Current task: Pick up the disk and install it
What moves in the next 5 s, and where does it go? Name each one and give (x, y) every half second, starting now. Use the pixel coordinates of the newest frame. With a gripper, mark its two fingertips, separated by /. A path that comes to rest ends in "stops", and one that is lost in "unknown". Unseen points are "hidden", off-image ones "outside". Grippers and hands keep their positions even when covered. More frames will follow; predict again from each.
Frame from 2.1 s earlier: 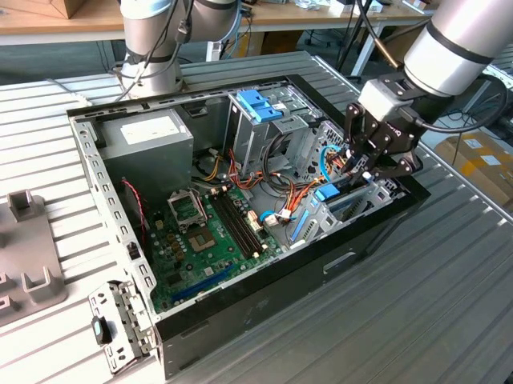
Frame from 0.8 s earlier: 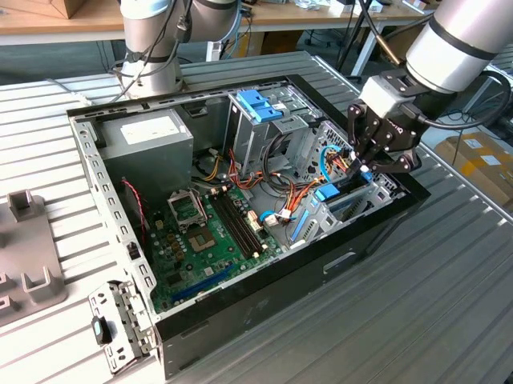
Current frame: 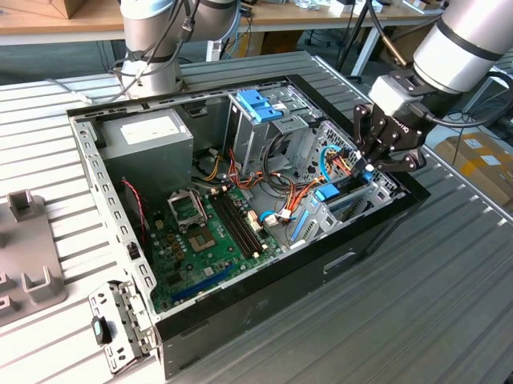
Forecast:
gripper: (358, 172)/(359, 173) (357, 174)/(357, 174) (359, 171)/(360, 171) (365, 165)/(366, 165) (370, 160)/(371, 161) (375, 156)/(376, 157) (377, 155)/(378, 155) (377, 155)/(378, 155) (377, 155)/(378, 155) (375, 152)/(380, 158) (371, 149)/(382, 161)

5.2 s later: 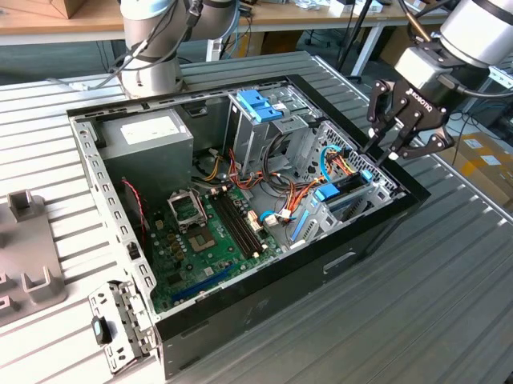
gripper: (370, 149)/(381, 162) (368, 150)/(379, 162) (368, 150)/(379, 163) (366, 150)/(377, 163) (364, 149)/(375, 161) (361, 147)/(372, 159) (359, 146)/(370, 159) (357, 146)/(368, 159) (353, 144)/(363, 156) (348, 140)/(359, 152) (345, 140)/(356, 152)

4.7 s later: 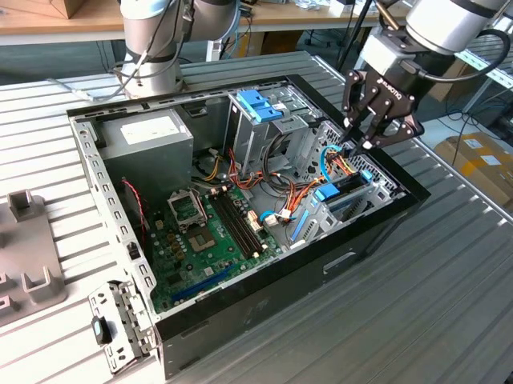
gripper: (347, 140)/(357, 152) (344, 141)/(354, 153) (342, 141)/(352, 154) (344, 144)/(350, 151) (344, 144)/(350, 151) (342, 143)/(351, 153) (339, 145)/(348, 156) (339, 145)/(348, 156) (341, 148)/(346, 154) stops

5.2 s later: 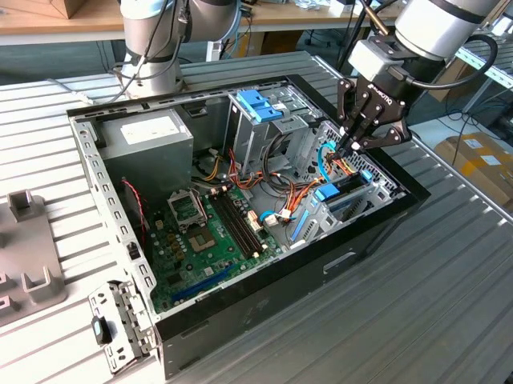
gripper: (342, 149)/(345, 152) (344, 151)/(346, 154) (347, 154)/(349, 157) (348, 155)/(351, 158) (350, 157)/(352, 160) (351, 161)/(353, 164) (352, 164)/(354, 167) (352, 167)/(354, 171) (351, 169)/(354, 173) stops

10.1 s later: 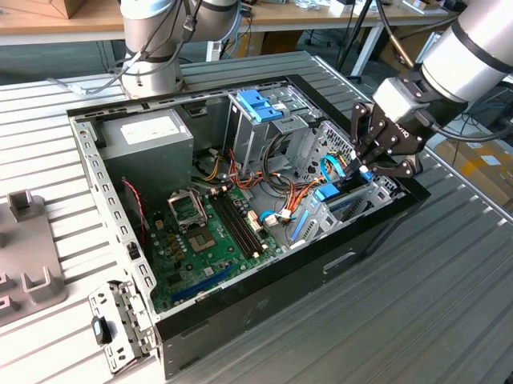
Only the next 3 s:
gripper: (351, 171)/(351, 172) (350, 173)/(350, 173) (348, 174)/(349, 175) (350, 173)/(350, 173) (353, 169)/(353, 169) (356, 167)/(357, 167) (360, 164)/(360, 164)

